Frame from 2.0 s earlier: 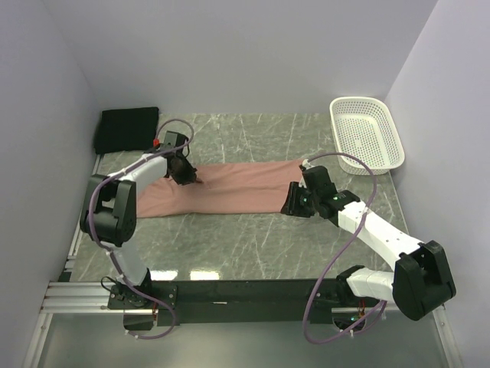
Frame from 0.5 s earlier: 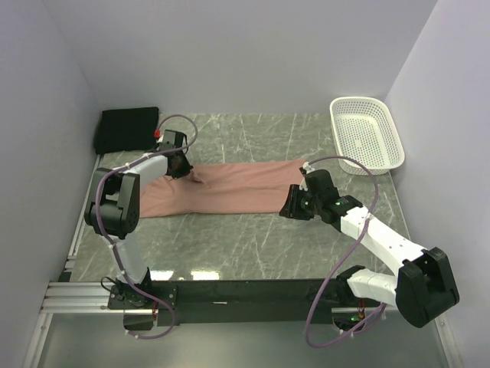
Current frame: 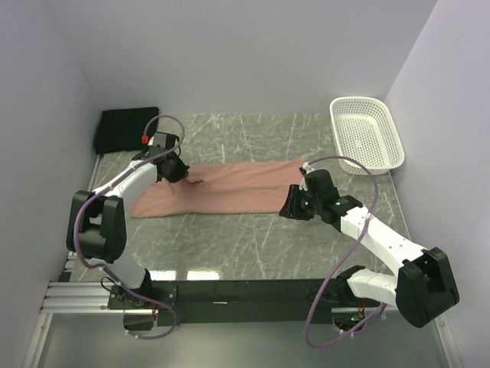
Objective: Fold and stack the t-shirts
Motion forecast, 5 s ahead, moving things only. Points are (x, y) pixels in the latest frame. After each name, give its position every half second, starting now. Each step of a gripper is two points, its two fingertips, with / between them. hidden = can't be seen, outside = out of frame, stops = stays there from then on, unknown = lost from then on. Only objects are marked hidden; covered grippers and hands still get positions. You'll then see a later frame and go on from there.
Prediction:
robot's left gripper: (187, 175)/(187, 175) (192, 200)/(195, 197) (166, 184)/(177, 174) (160, 180)/(170, 174) (166, 175)/(172, 171) (170, 172)/(172, 171) (159, 167)/(160, 166) (151, 169)/(157, 166) (151, 187)/(157, 183) (143, 203)/(147, 199) (137, 191)/(143, 186)
robot's right gripper: (280, 213)/(287, 214) (280, 216)/(286, 216) (269, 215)/(275, 215) (261, 214)/(267, 214) (261, 214)/(267, 214) (262, 214)/(267, 214) (262, 215)/(267, 215) (262, 215)/(268, 215) (267, 207)/(274, 207) (273, 200)/(280, 200) (270, 219)/(276, 219)

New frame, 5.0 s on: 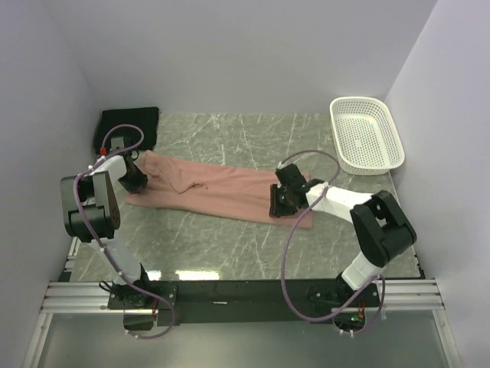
pink t-shirt: (221, 191) (222, 210) (222, 210) (226, 206) (231, 202) (234, 198) (230, 192) stops
robot's left gripper: (137, 192)/(143, 187) (148, 174)/(156, 168) (145, 161)/(154, 153) (178, 183)/(185, 179) (186, 175)/(193, 172) (209, 151)/(219, 148) (212, 147)/(230, 143) (198, 137)/(218, 128) (190, 239)/(212, 231) (202, 267)/(220, 260) (208, 271)/(223, 266)
robot's right gripper: (271, 216)/(277, 216) (258, 264)/(265, 262) (254, 243)/(261, 241) (258, 243)/(267, 239) (260, 247)/(268, 243) (240, 250)/(249, 248) (236, 244)/(247, 241) (278, 237)/(289, 236) (278, 243)/(286, 242) (275, 248)/(275, 248) (274, 250)/(274, 250)

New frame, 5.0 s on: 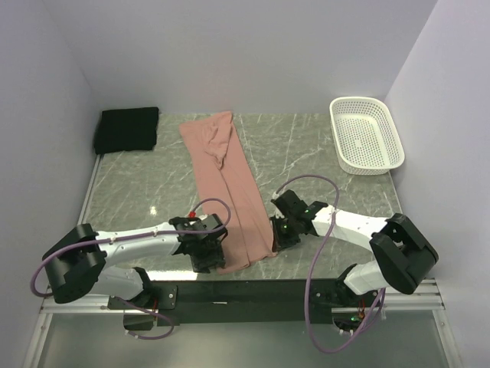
pink t-shirt: (228, 192) (228, 197) (230, 203) (228, 183) (226, 178) stops
robot's left gripper: (209, 271)/(223, 266) (216, 273)/(216, 273) (212, 279)/(212, 279) (203, 223)/(203, 223) (193, 198)/(193, 198) (196, 188)/(196, 188) (191, 191)/(196, 188) (188, 181)/(202, 175) (213, 223)/(216, 222) (215, 223)/(216, 223) (202, 214)/(209, 212)
robot's right gripper: (274, 250)/(274, 250) (276, 251)/(276, 251) (281, 263)/(281, 263) (267, 208)/(267, 208) (257, 184)/(257, 184) (259, 179)/(259, 179) (257, 178)/(257, 178) (252, 167)/(255, 167) (230, 199)/(231, 199) (222, 172)/(222, 172) (239, 162)/(240, 162)

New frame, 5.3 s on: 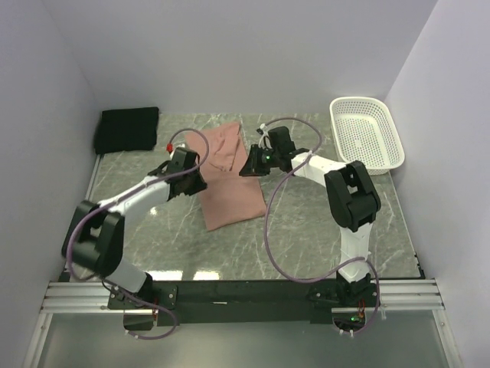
robot's left gripper: (203, 189)/(207, 187) (201, 176)/(204, 174) (213, 190)/(221, 187) (213, 219)/(216, 217) (193, 227)/(202, 222) (191, 230)/(209, 223) (203, 230)/(216, 226) (215, 229)/(217, 229) (212, 235)/(212, 235) stops
robot's right gripper: (240, 174)/(241, 174) (248, 174)/(249, 174) (242, 193)/(244, 194) (251, 213)/(252, 214) (262, 216)/(264, 217) (268, 212)/(278, 213) (271, 216)/(282, 217) (266, 214)/(277, 214) (264, 215)/(274, 215) (262, 220)/(271, 220) (263, 224)/(267, 224)

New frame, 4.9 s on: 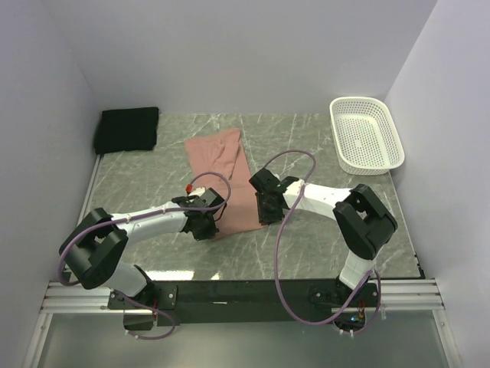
pink t-shirt: (227, 183) (228, 200) (233, 226) (237, 223) (235, 212) (233, 211) (232, 210) (230, 210) (230, 209) (228, 205) (227, 206)
robot's left gripper: (211, 237)/(211, 237) (209, 246)/(209, 246) (221, 293)/(221, 293) (215, 254)/(215, 254) (203, 217)/(203, 217) (196, 204)/(196, 204) (182, 209)/(199, 199) (193, 199)/(201, 194) (198, 195)/(202, 192) (191, 185)/(203, 176) (217, 219)/(220, 217)
robot's right gripper: (262, 223)/(268, 223) (264, 228)/(264, 228) (287, 271)/(287, 271) (283, 229)/(283, 229) (265, 189)/(265, 189) (252, 176)/(252, 176) (247, 176)/(252, 175) (232, 175)/(237, 174) (229, 179)/(233, 181) (237, 167)/(240, 169) (242, 190)/(243, 192)

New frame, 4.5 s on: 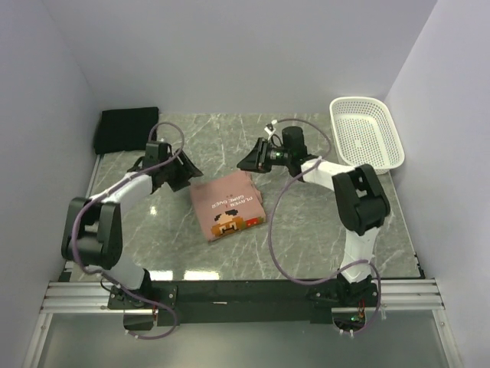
robot's left gripper: (191, 183)/(202, 174) (216, 224)/(219, 222) (208, 225)/(213, 222) (211, 240)/(213, 238) (201, 245)/(204, 243) (198, 245)/(202, 243) (197, 247)/(206, 241) (201, 247)/(209, 241) (205, 246)/(209, 242) (206, 244)/(206, 244) (199, 247)/(203, 245)
robot's right gripper: (237, 166)/(240, 168) (242, 193)/(244, 194) (249, 194)/(251, 195) (243, 224)/(244, 225) (247, 222)/(249, 223) (218, 228)/(219, 229) (232, 214)/(234, 215) (264, 225)/(269, 227) (262, 226)/(266, 228) (265, 227)/(265, 227) (269, 227)/(271, 228)

